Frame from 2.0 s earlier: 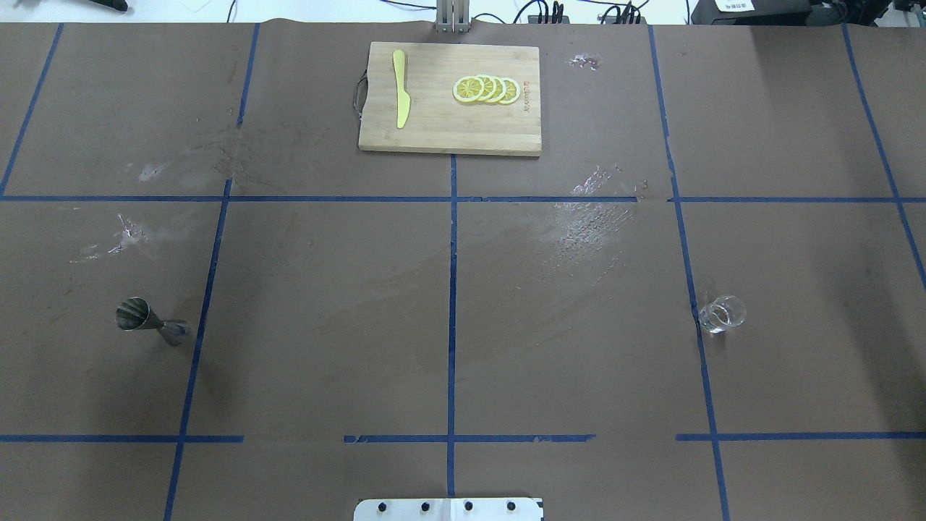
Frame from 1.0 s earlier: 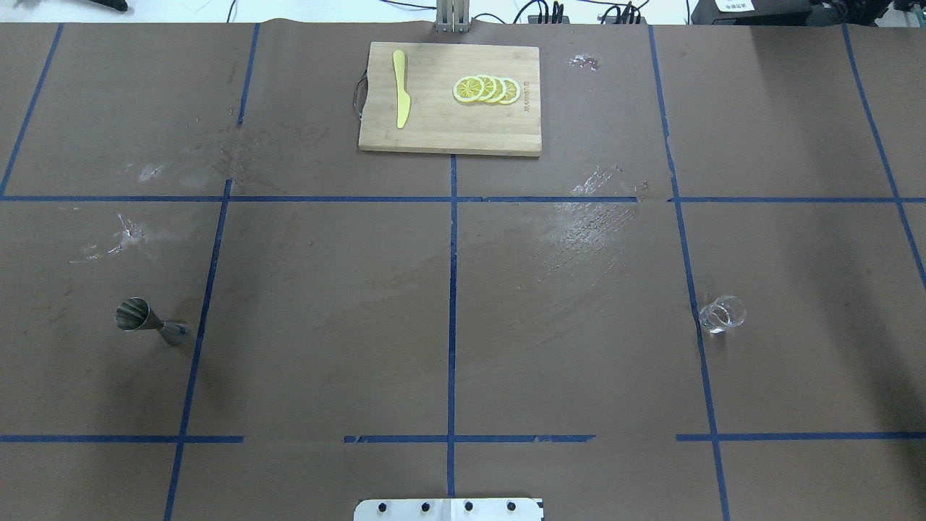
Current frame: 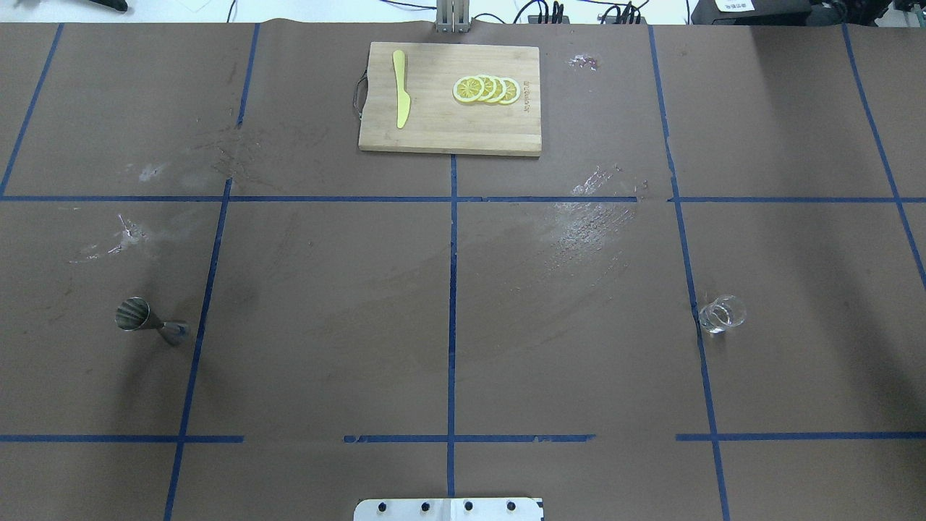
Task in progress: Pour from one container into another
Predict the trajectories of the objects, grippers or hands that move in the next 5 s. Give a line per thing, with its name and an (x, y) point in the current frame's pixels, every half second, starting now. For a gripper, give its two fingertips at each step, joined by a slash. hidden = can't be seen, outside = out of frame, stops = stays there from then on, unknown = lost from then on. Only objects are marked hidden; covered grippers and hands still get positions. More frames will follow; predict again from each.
robot's left gripper: outside outside (49, 126)/(103, 145) (57, 174)/(114, 190) (101, 238)/(158, 253) (121, 278)/(175, 292) (129, 298)/(181, 311) (133, 310)/(181, 321) (156, 312)/(171, 316) (157, 313)/(169, 316) (164, 306)/(176, 309)

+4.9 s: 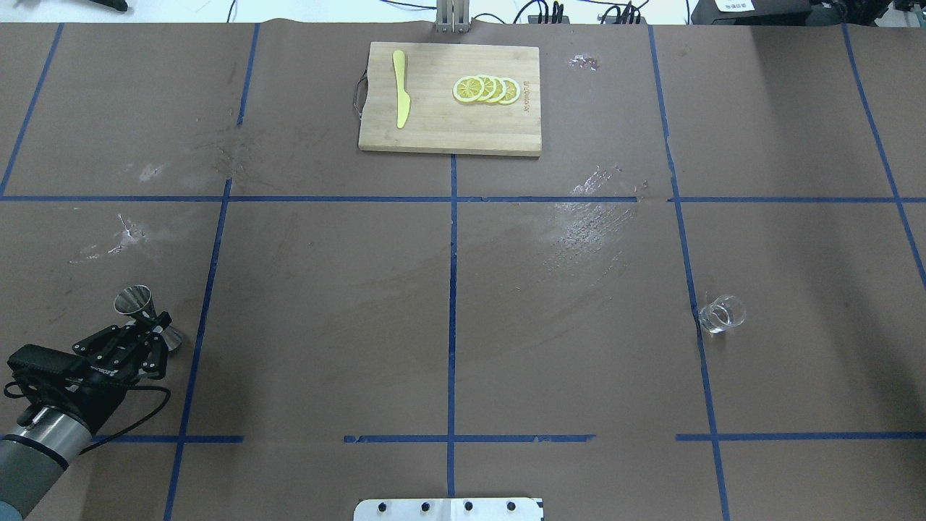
steel jigger: (149, 316) (204, 313) (264, 303) (339, 273) (429, 248) (485, 234) stops
robot's left gripper: (161, 309)/(172, 312) (196, 299)/(208, 304) (278, 306)/(288, 315) (347, 274)/(354, 287) (445, 240)/(449, 255) (491, 240)/(494, 255) (491, 237)/(495, 251) (489, 234)/(493, 249) stops
robot's right gripper: outside outside outside outside outside (890, 171)/outside (810, 195)/(868, 196) (747, 238)/(807, 238) (730, 270)/(791, 268) (712, 286)/(771, 282) (703, 294)/(760, 290)

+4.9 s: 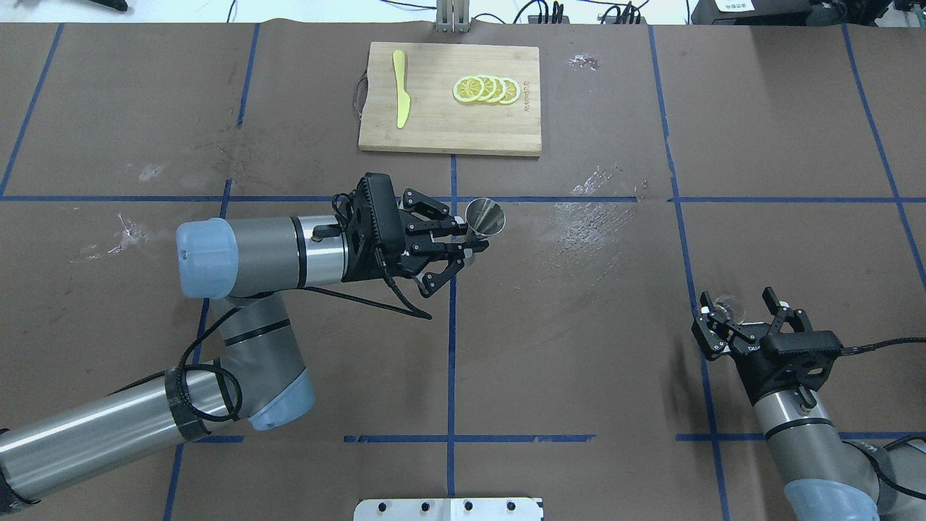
clear glass cup: (722, 314) (722, 314) (722, 314) (722, 314) (716, 308) (705, 284) (675, 256) (642, 228) (584, 201) (541, 184) (528, 189)
robot's right gripper: (706, 292)/(764, 288) (701, 299)/(758, 295) (690, 304)/(742, 300) (701, 299)/(732, 297) (696, 295)/(726, 291) (682, 274)/(714, 268) (668, 236)/(700, 226) (640, 214)/(676, 201) (554, 193)/(590, 177) (524, 180)/(559, 160) (515, 182)/(547, 159)

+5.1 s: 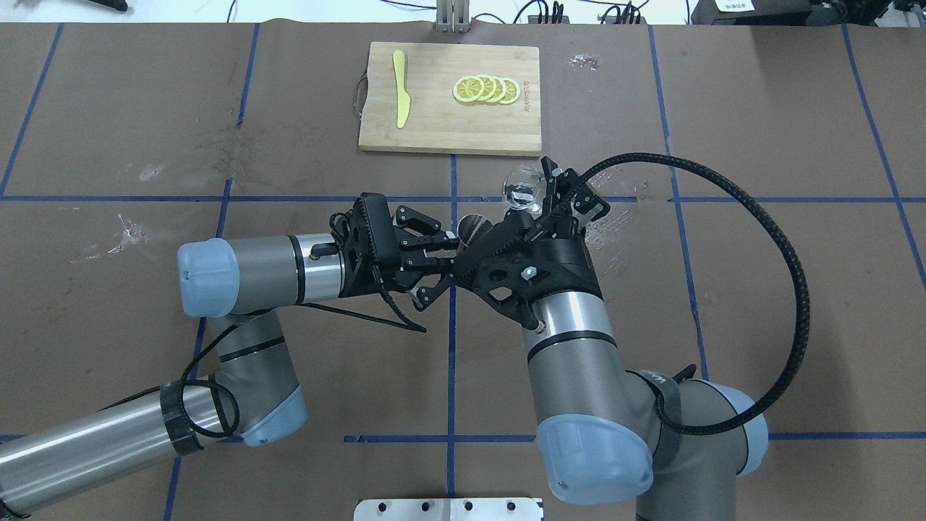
clear glass cup: (525, 191) (518, 199) (512, 205) (515, 207) (517, 207) (517, 206) (517, 206) (515, 210) (511, 209) (506, 206) (501, 202)
robot's right gripper: (516, 186)/(546, 162) (510, 202)/(538, 177) (509, 204)/(533, 178) (515, 202)/(535, 175) (515, 201)/(533, 174) (514, 200)/(530, 173) (517, 199)/(531, 172) (515, 204)/(527, 177) (512, 206)/(523, 179) (491, 202)/(499, 176) (493, 198)/(500, 172)

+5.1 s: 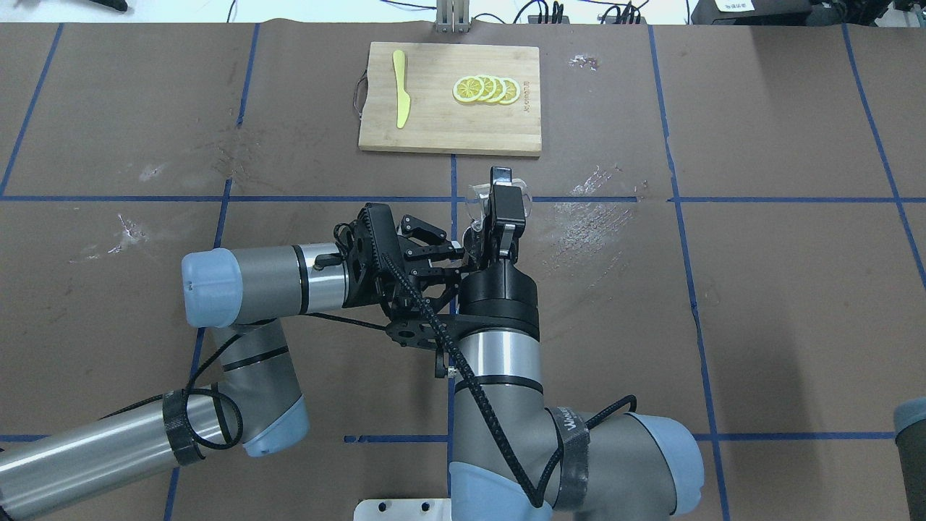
steel jigger: hidden hidden hidden (478, 245) (469, 242) (412, 237) (295, 232) (183, 229) (98, 229) (80, 255) (86, 286)
clear glass cup: (499, 201) (498, 195) (499, 195) (511, 198) (535, 203) (557, 207) (581, 207) (602, 207) stops
robot's left gripper: (481, 254)/(485, 268) (482, 254)/(486, 268) (482, 254)/(486, 268) (481, 252)/(485, 266) (472, 248)/(477, 262) (422, 235)/(427, 249) (323, 226)/(329, 239) (207, 224)/(213, 236) (110, 222)/(119, 231) (103, 249)/(113, 256) (104, 288)/(116, 293)
robot's right gripper: (493, 197)/(500, 170) (496, 189)/(507, 160) (491, 188)/(511, 157) (502, 193)/(530, 164) (525, 200)/(559, 174) (556, 205)/(593, 185) (576, 201)/(613, 183) stops

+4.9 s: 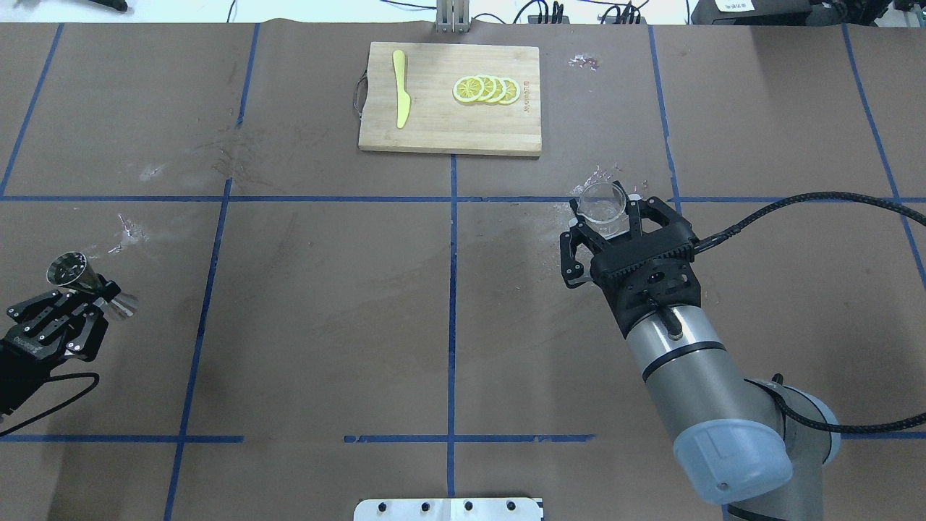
steel jigger: (87, 282) (85, 296) (84, 307) (87, 308) (106, 308) (117, 295) (132, 285) (141, 285) (147, 284) (155, 285) (161, 286)
robot's left gripper: (107, 279)/(118, 285) (98, 299)/(111, 303) (100, 301)/(112, 305) (101, 306)/(113, 309) (121, 304)/(132, 307) (129, 289)/(141, 292) (144, 281)/(156, 284) (151, 281)/(163, 284) (158, 279)/(170, 282) (166, 279)/(178, 282) (172, 280)/(184, 283)

